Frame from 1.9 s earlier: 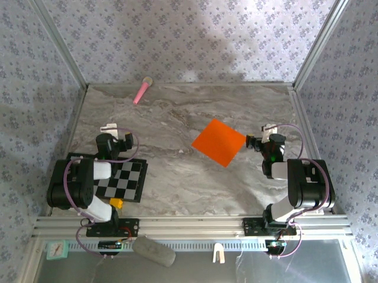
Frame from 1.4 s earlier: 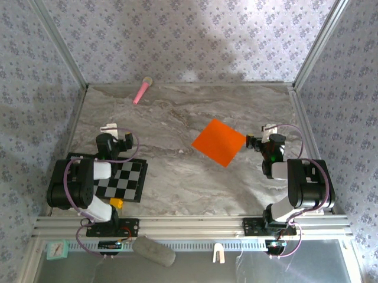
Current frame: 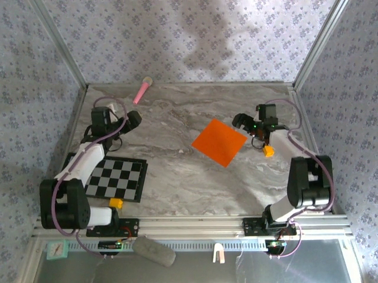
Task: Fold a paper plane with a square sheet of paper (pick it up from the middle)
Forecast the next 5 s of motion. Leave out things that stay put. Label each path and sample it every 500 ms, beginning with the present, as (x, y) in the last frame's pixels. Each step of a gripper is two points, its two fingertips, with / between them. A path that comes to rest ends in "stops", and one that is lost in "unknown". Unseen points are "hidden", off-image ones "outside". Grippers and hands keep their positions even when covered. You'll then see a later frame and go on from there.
orange paper sheet: (219, 142) (214, 143) (209, 145) (205, 149) (200, 153) (196, 156) (190, 164) (188, 166) (188, 166) (188, 166) (193, 158)
robot's left gripper: (123, 126)/(138, 116) (131, 130)/(145, 120) (134, 132)/(148, 122) (146, 137)/(162, 129) (173, 154)/(194, 154) (187, 153)/(206, 155) (179, 163)/(198, 166) (179, 163)/(199, 165) (180, 165)/(198, 166) (180, 165)/(197, 166) (190, 157)/(196, 156)
robot's right gripper: (236, 122)/(252, 130) (218, 128)/(233, 136) (199, 140)/(216, 139) (192, 143)/(209, 140) (226, 141)/(244, 147) (233, 140)/(250, 149) (233, 140)/(249, 150) (233, 140)/(249, 150) (233, 140)/(249, 150) (233, 140)/(250, 150) (231, 138)/(247, 149)

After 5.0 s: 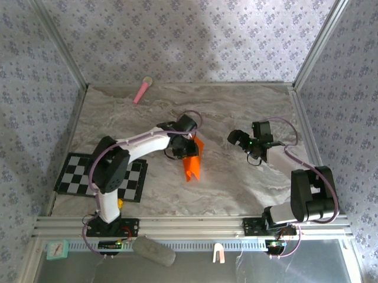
orange paper sheet: (193, 158) (198, 149) (196, 153) stops
robot's left gripper: (190, 157)/(196, 155) (198, 145)/(202, 143) (190, 153)/(194, 151) (188, 156)/(192, 154) (188, 156)/(192, 154) (187, 156)/(192, 153) stops
robot's right gripper: (231, 138)/(246, 148) (222, 135)/(233, 144) (210, 145)/(216, 150) (201, 148)/(204, 150) (200, 153)/(202, 154) (200, 153)/(202, 154) (199, 152)/(201, 153) (204, 141)/(207, 143) (205, 143)/(208, 145) (202, 149)/(205, 150) (200, 150)/(202, 151)

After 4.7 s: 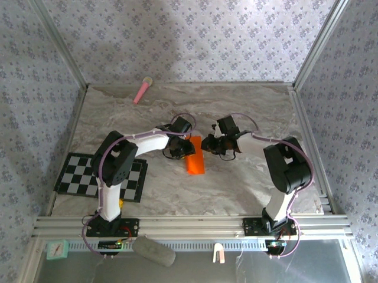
robot's left gripper: (186, 158)/(192, 156) (186, 158)/(191, 156) (186, 157)/(192, 155) (172, 149)/(179, 147) (190, 157)/(192, 157) (192, 157)/(194, 157) (191, 158)/(192, 157) (183, 159)/(184, 159) (188, 153)/(190, 153) (188, 159)/(190, 159) (187, 160)/(188, 160)
robot's right gripper: (202, 148)/(204, 149) (199, 150)/(201, 151) (199, 154)/(201, 154) stops

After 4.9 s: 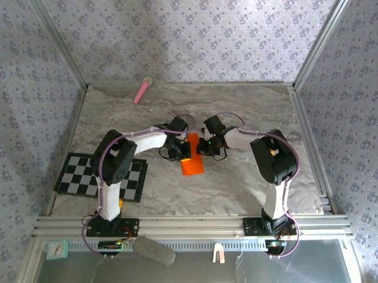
robot's left gripper: (187, 160)/(188, 160) (181, 164)/(182, 164) (175, 162)/(176, 161) (185, 159)/(186, 158) (172, 161)/(172, 160) (187, 162)/(188, 162) (185, 167)/(185, 167) (177, 168)/(177, 168) (185, 166)/(186, 166) (183, 172)/(183, 172) (180, 170)/(181, 170)

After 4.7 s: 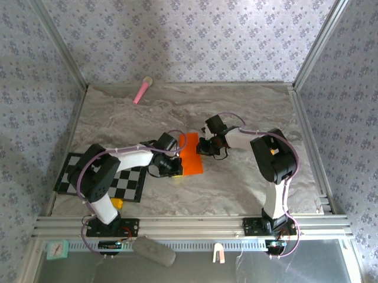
robot's left gripper: (181, 175)/(181, 175) (184, 155)/(185, 154) (187, 154)/(189, 153) (183, 154)/(185, 153) (182, 151)/(184, 150) (188, 148)/(189, 147) (179, 144)/(180, 143) (181, 144)/(183, 142) (183, 142)/(185, 141) (171, 136)/(172, 135) (175, 135)/(177, 134)

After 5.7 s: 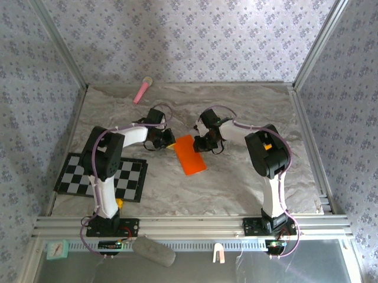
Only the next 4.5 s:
robot's left gripper: (173, 144)/(174, 143) (171, 137)/(172, 136) (176, 147)/(176, 147) (176, 146)/(176, 146) (176, 146)/(176, 146) (176, 146)/(176, 146) (175, 146)/(176, 146) (172, 137)/(178, 134) (163, 144)/(172, 138) (165, 146)/(175, 139)
robot's right gripper: (197, 151)/(198, 151) (196, 151)/(198, 151) (195, 151)/(197, 150) (184, 158)/(184, 158) (181, 161)/(181, 161) (182, 165)/(182, 165) (188, 177)/(188, 177) (194, 159)/(198, 159) stops

